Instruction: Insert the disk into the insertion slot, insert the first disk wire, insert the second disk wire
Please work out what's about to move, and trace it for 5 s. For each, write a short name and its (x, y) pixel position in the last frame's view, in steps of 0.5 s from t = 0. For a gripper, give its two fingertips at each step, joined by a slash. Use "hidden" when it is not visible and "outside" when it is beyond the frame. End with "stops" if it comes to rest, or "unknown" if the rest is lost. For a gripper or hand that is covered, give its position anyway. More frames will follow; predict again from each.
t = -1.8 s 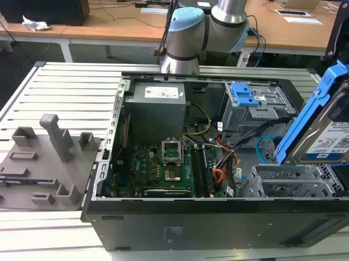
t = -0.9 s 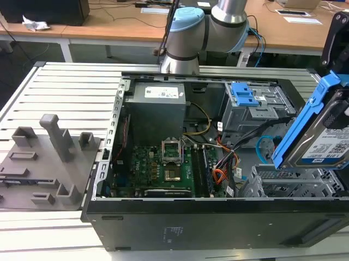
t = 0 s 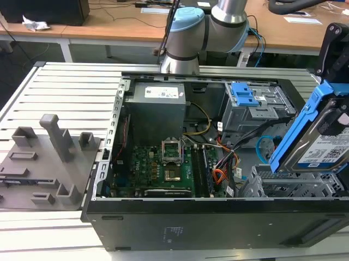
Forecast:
hard disk in blue caddy: (336, 132) (334, 134) (332, 137) (330, 139) (328, 141) (326, 143) (325, 145) (323, 147) (321, 148) (322, 147) (323, 146)
gripper: (316, 116)/(328, 131) (314, 119)/(325, 134) (312, 122)/(323, 137) (311, 124)/(321, 139) (309, 126)/(320, 141) (308, 128)/(318, 143) (306, 130)/(316, 145) (305, 132)/(315, 146) (304, 133)/(313, 148) (303, 135)/(312, 150) (302, 137)/(311, 151)

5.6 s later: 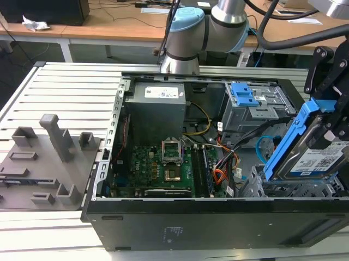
hard disk in blue caddy: (324, 145) (322, 143) (319, 143) (316, 142) (314, 145) (311, 148) (309, 150) (308, 152) (305, 154) (303, 157) (297, 165)
gripper: (306, 130)/(316, 145) (304, 129)/(313, 143) (301, 128)/(309, 143) (298, 129)/(307, 144) (296, 133)/(304, 147) (294, 136)/(301, 150) (292, 138)/(300, 152) (291, 140)/(299, 154) (290, 141)/(298, 155) (287, 145)/(295, 159) (286, 147)/(294, 161)

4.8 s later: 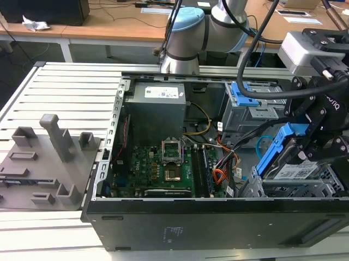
hard disk in blue caddy: (302, 158) (289, 174) (277, 190) stops
gripper: (286, 147)/(294, 161) (286, 145)/(295, 163) (286, 145)/(295, 163) (288, 150)/(291, 157) (290, 154)/(290, 154) (289, 154)/(290, 154) (293, 153)/(294, 154) (294, 154)/(294, 154) (293, 156)/(293, 156) (292, 158)/(292, 158) (291, 159)/(291, 159)

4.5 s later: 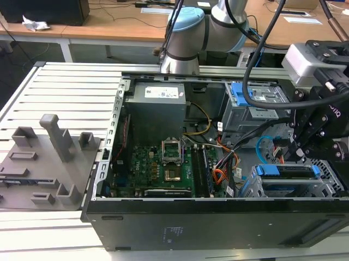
gripper: (292, 158)/(292, 158) (291, 159)/(291, 159) (289, 160)/(290, 161) (289, 161)/(289, 162) (288, 162)/(288, 163) (288, 164)/(288, 165) (291, 164)/(291, 165) (291, 164)/(291, 165) (291, 164)/(292, 165) (288, 158)/(295, 171) (298, 158)/(305, 171)

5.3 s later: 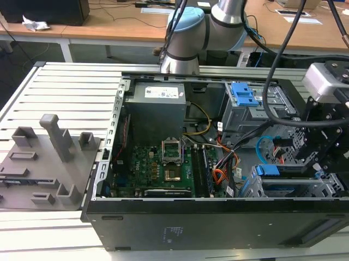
gripper: (306, 156)/(313, 169) (304, 147)/(311, 159) (300, 139)/(307, 150) (297, 136)/(303, 147) (291, 137)/(297, 148) (287, 139)/(293, 150) (286, 139)/(292, 150) (287, 142)/(290, 147) (287, 143)/(289, 147) (290, 143)/(292, 146) (292, 144)/(294, 147)

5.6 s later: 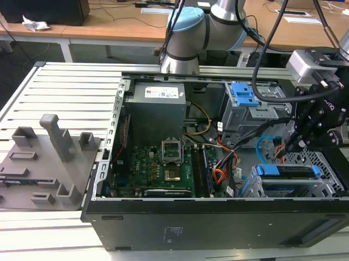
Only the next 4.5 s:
black power connector with red and orange wires: (281, 153) (284, 155) (286, 157) (288, 160) (289, 161) (290, 162) stops
gripper: (294, 147)/(296, 150) (296, 151)/(298, 154) (298, 154)/(300, 158) (300, 159)/(302, 162) (301, 159)/(303, 163) (302, 161)/(304, 165) stops

